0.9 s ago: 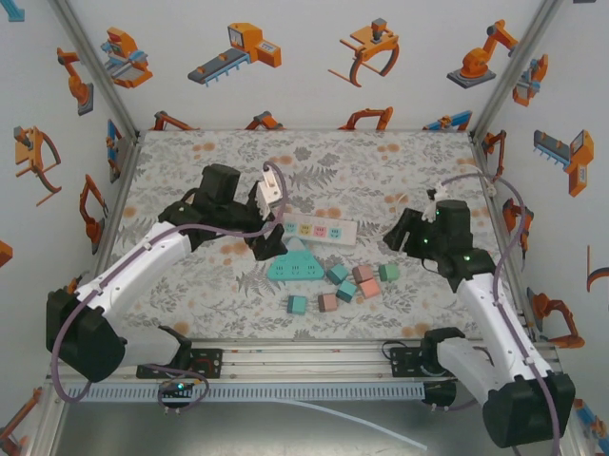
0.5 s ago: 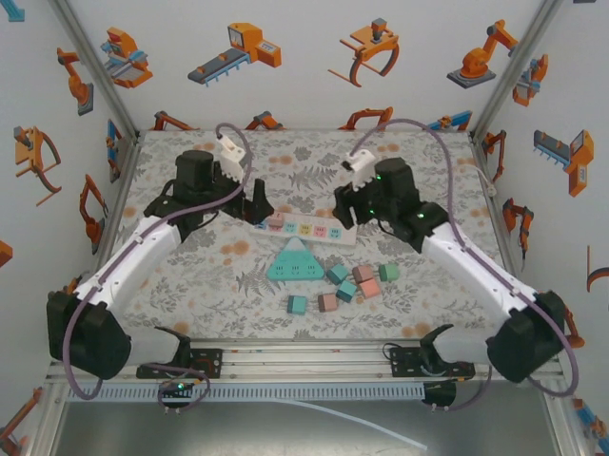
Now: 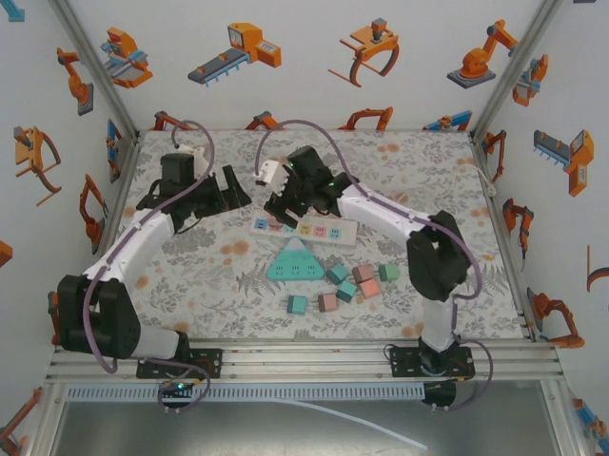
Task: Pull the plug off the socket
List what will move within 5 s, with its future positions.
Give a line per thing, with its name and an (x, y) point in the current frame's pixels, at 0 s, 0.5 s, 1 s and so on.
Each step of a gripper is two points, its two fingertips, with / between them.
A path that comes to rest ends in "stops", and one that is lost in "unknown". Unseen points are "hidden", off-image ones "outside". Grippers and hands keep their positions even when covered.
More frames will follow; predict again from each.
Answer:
pink cube plug: (276, 219) (276, 220) (274, 225) (274, 225) (274, 225) (275, 225) (273, 211) (288, 204) (310, 202) (340, 248) (362, 285)
robot's left gripper: (219, 193)/(246, 186) (217, 212)/(244, 201) (232, 217)/(250, 209) (245, 219)/(256, 215) (248, 220)/(259, 216) (249, 220)/(260, 216) (249, 220)/(260, 216) (249, 216)/(260, 212) (259, 186)/(270, 191) (287, 219)/(290, 247) (305, 247)/(301, 284)
robot's right gripper: (268, 210)/(277, 189) (263, 222)/(267, 212) (263, 224)/(265, 215) (263, 224)/(265, 215) (263, 224)/(265, 215) (264, 224)/(267, 215) (257, 209)/(259, 198) (263, 203)/(267, 194) (303, 190)/(311, 184) (348, 231)/(356, 230) (359, 277)/(366, 280)

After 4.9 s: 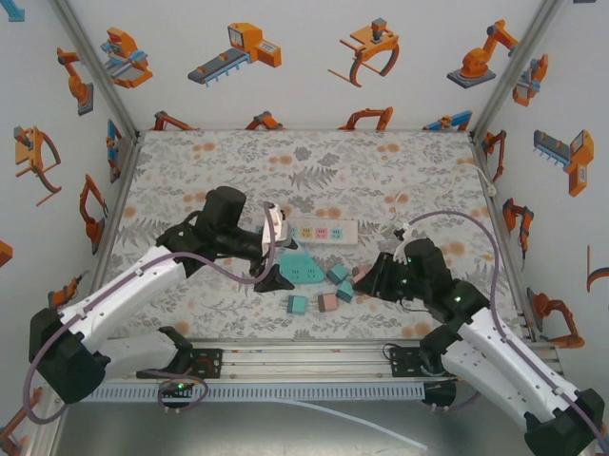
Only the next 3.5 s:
pink cube plug: (363, 282) (360, 300) (362, 307) stops
robot's left gripper: (302, 244)/(299, 281) (307, 250)/(303, 287) (305, 244)/(305, 281) (285, 223)/(297, 259) (191, 191)/(225, 196) (163, 212)/(197, 209) (169, 219)/(201, 215) (171, 217)/(202, 213)
robot's right gripper: (360, 270)/(367, 272) (357, 289)/(364, 293) (354, 289)/(368, 298) (369, 271)/(392, 277) (422, 222)/(457, 233) (418, 215)/(450, 223) (414, 213)/(445, 219) (414, 212)/(445, 219)

